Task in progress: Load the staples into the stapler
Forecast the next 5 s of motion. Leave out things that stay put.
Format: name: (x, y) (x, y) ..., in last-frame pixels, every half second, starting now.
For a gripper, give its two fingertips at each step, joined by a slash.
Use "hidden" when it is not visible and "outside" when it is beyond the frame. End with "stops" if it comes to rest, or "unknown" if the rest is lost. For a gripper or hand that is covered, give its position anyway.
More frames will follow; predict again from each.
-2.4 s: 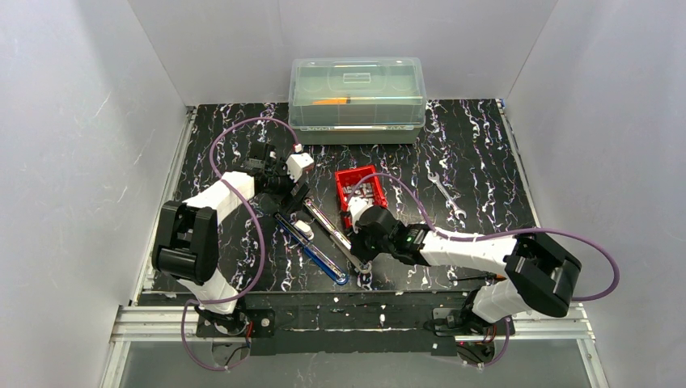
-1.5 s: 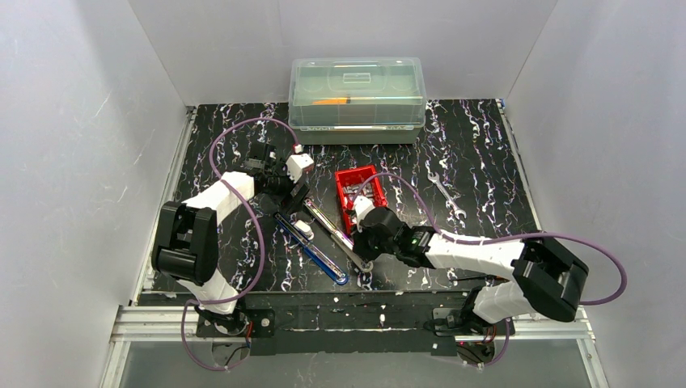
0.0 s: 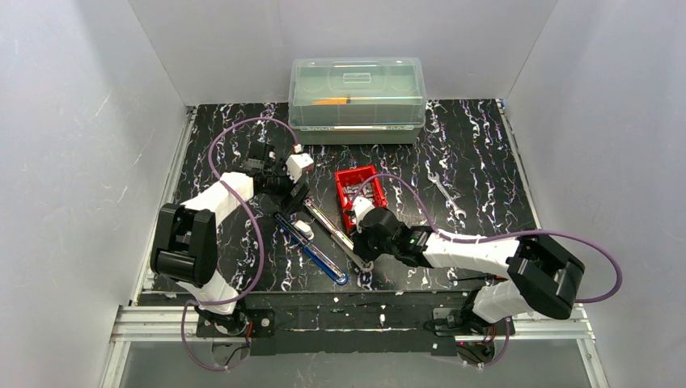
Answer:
left gripper: (285, 213)/(307, 192) (285, 214)/(306, 193) (284, 214)/(306, 195) (280, 216)/(299, 199) (278, 223)/(296, 206) (278, 225)/(296, 208) (279, 226)/(298, 209) (280, 227)/(298, 211) (280, 228)/(297, 213) (281, 229)/(297, 216) (300, 220)/(311, 191)
right gripper: (355, 254)/(359, 257) (358, 253)/(364, 257) (361, 252)/(368, 257) (364, 221)/(372, 224) (363, 203)/(371, 202) (362, 209)/(371, 208) (362, 211)/(371, 209) (366, 211)/(373, 210) (371, 210)/(376, 210) (374, 213)/(379, 215) (352, 208)/(354, 211)

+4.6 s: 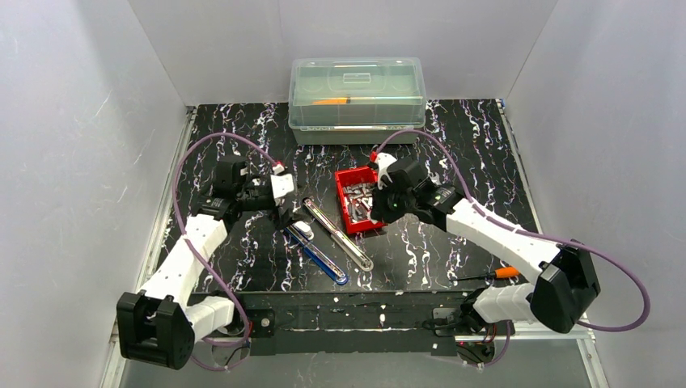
small silver staple strip: (373, 221) (344, 206) (379, 231) hidden hidden hidden hidden hidden hidden hidden hidden
left gripper: (281, 229)/(298, 217) (305, 217)/(315, 184) (307, 229)/(314, 198) (308, 231)/(313, 199) (309, 215)/(314, 191) (311, 202)/(315, 187) (312, 201)/(315, 193) stops
right gripper: (373, 219)/(377, 221) (346, 205)/(348, 208) (382, 227)/(385, 228) (365, 214)/(368, 216) (339, 199)/(342, 201) (319, 190)/(321, 193) (315, 198)/(317, 201) (312, 199)/(314, 203) (312, 196)/(314, 200) (314, 186)/(316, 190) (320, 174)/(323, 180)

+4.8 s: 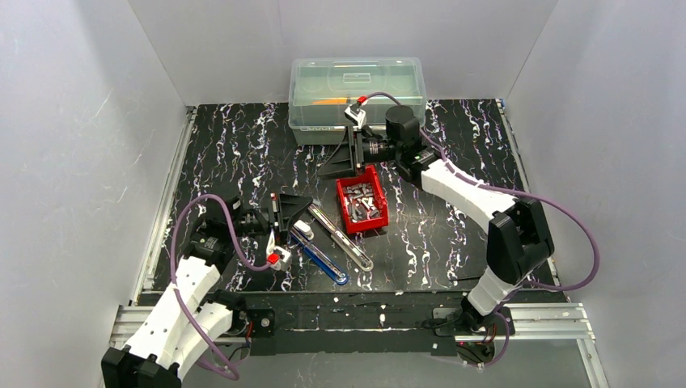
small silver staple strip: hidden (317, 190) (314, 174) (314, 165) (315, 163) (315, 162) (315, 162) (314, 165) (313, 167) (313, 167) hidden
left gripper: (311, 201)/(312, 198) (312, 191)/(313, 188) (309, 175)/(309, 172) (308, 166)/(308, 163) (309, 164)/(309, 160) (310, 163)/(310, 159) (310, 164)/(310, 160) stops
right gripper: (317, 171)/(319, 177) (326, 178)/(328, 186) (326, 163)/(324, 176) (324, 156)/(320, 170) (320, 156)/(318, 167) (318, 157)/(317, 166) (317, 159)/(317, 166) (316, 163)/(317, 167) stops

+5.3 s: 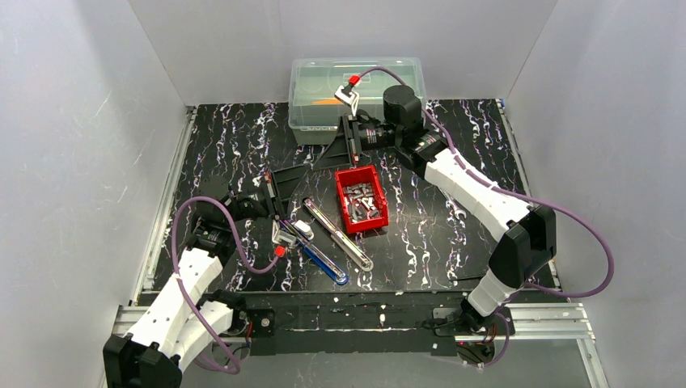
small silver staple strip: hidden hidden (320, 167) (322, 184) (320, 196) (318, 198) hidden hidden hidden hidden hidden
left gripper: (311, 168)/(311, 165) (311, 169)/(311, 166) (302, 188)/(304, 173) (310, 205)/(311, 178) (316, 213)/(316, 182) (316, 209)/(317, 188) (316, 200)/(316, 196) (314, 200)/(314, 196) (310, 211)/(310, 208) stops
right gripper: (312, 167)/(314, 170) (311, 168)/(313, 171) (323, 167)/(325, 170) (325, 184)/(327, 188) (324, 196)/(325, 200) (320, 198)/(321, 202) (316, 198)/(320, 202) (316, 203)/(339, 218) (331, 187)/(335, 190) (315, 215)/(320, 218) (313, 209)/(317, 212)

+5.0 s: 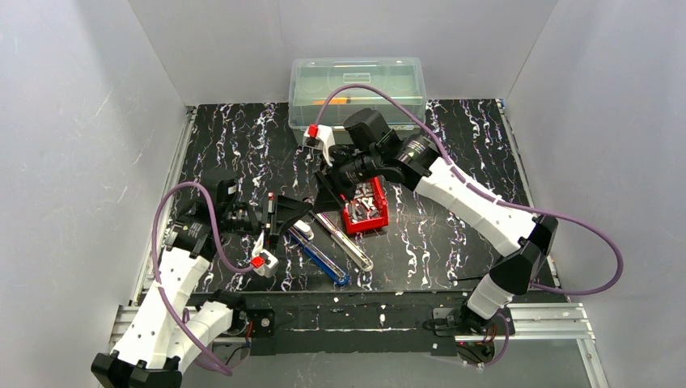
left gripper: (312, 208)/(312, 205) (312, 209)/(312, 206) (312, 209)/(312, 206) (312, 207)/(312, 204) (312, 206)/(312, 202) (312, 207)/(312, 204) (308, 215)/(312, 201) (299, 229)/(309, 201) (294, 234)/(305, 203) stops
right gripper: (313, 209)/(317, 212) (313, 208)/(317, 211) (314, 212)/(318, 216) (308, 215)/(314, 219) (303, 216)/(309, 221) (307, 214)/(313, 218) (324, 219)/(329, 222) (361, 239)/(366, 241) (385, 259)/(391, 259) (383, 258)/(393, 256) (386, 255)/(399, 253)

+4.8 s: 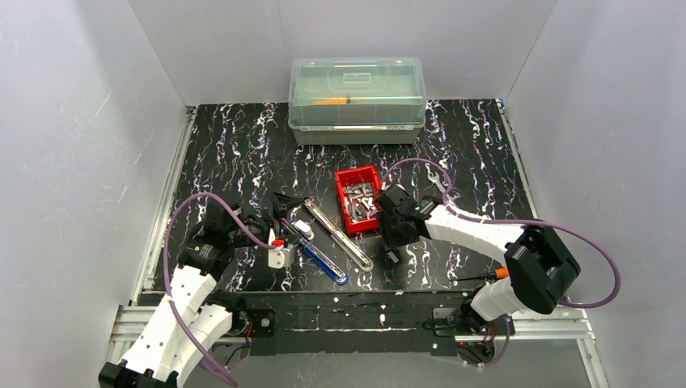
left gripper: (294, 232)/(305, 199) (294, 229)/(305, 198) (294, 229)/(305, 198) (294, 230)/(305, 199) (294, 231)/(305, 199) (291, 234)/(299, 210) (283, 235)/(291, 218) (268, 230)/(283, 215) (263, 238)/(282, 217) (266, 222)/(286, 204) (265, 212)/(284, 192)
right gripper: (386, 250)/(398, 248) (387, 264)/(402, 261) (389, 264)/(401, 258) (390, 262)/(400, 258) (392, 261)/(398, 258) (389, 256)/(394, 255) (378, 251)/(382, 251) (354, 248)/(359, 250) (343, 248)/(347, 250) (332, 255)/(337, 258) (323, 261)/(329, 264)

